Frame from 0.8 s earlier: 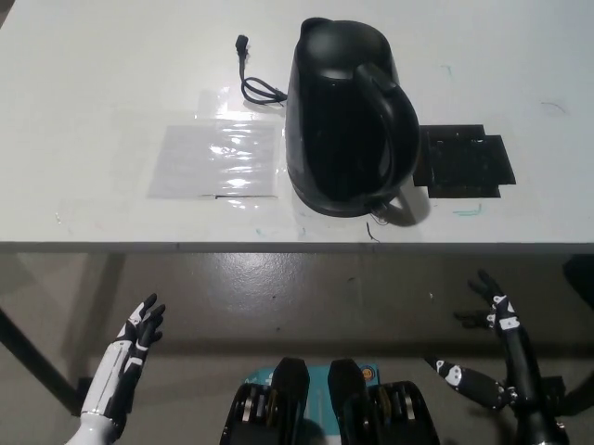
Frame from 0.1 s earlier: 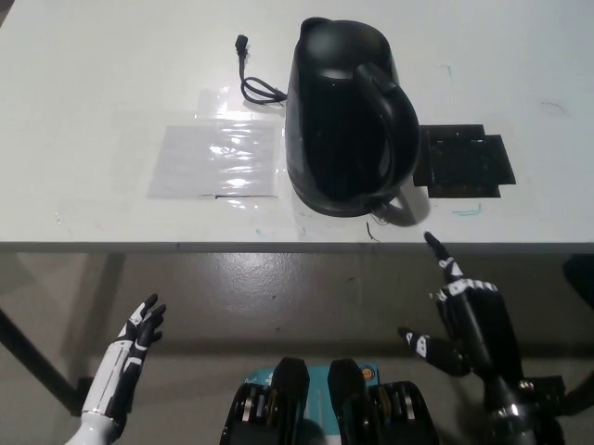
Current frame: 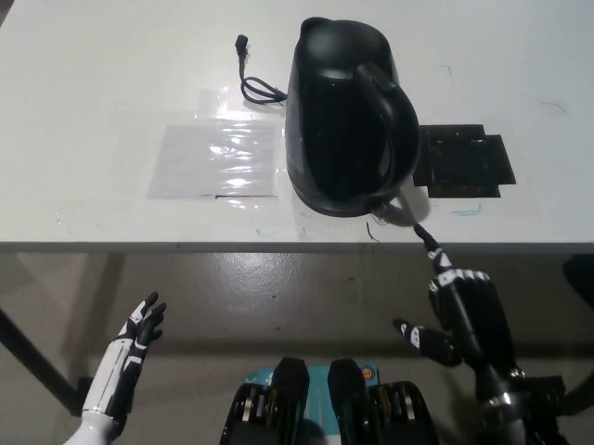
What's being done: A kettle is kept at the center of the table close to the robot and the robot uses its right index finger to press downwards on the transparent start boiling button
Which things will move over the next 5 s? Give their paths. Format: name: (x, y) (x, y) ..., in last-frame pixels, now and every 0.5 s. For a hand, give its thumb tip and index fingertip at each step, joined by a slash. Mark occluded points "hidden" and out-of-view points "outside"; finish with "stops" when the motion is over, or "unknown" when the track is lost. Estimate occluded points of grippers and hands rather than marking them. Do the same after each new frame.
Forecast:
left robot hand: (143, 305)/(155, 294) (144, 294)/(157, 284) (146, 285)/(159, 274) (146, 282)/(159, 272) (148, 279)/(160, 269) (149, 276)/(161, 265) (150, 274)/(162, 264) (150, 273)/(163, 263) (151, 273)/(164, 262) (152, 270)/(164, 261) (152, 268)/(165, 258)
right robot hand: (395, 323)/(416, 225) (401, 311)/(410, 217) (405, 301)/(406, 209) (401, 295)/(402, 203) (398, 293)/(396, 202) (395, 292)/(393, 201) (393, 291)/(389, 201) (389, 291)/(386, 202) stops

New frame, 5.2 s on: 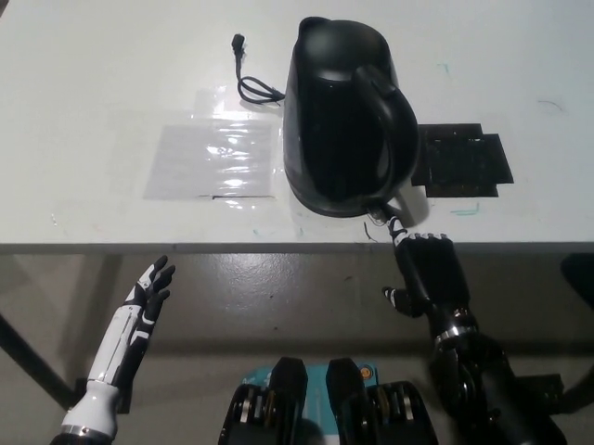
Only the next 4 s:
right robot hand: (384, 291)/(382, 206) (382, 291)/(381, 207) (387, 295)/(383, 205) (381, 274)/(395, 187) (408, 309)/(437, 208) (450, 339)/(496, 235) (481, 353)/(544, 259) (479, 355)/(542, 259) (470, 355)/(533, 259)

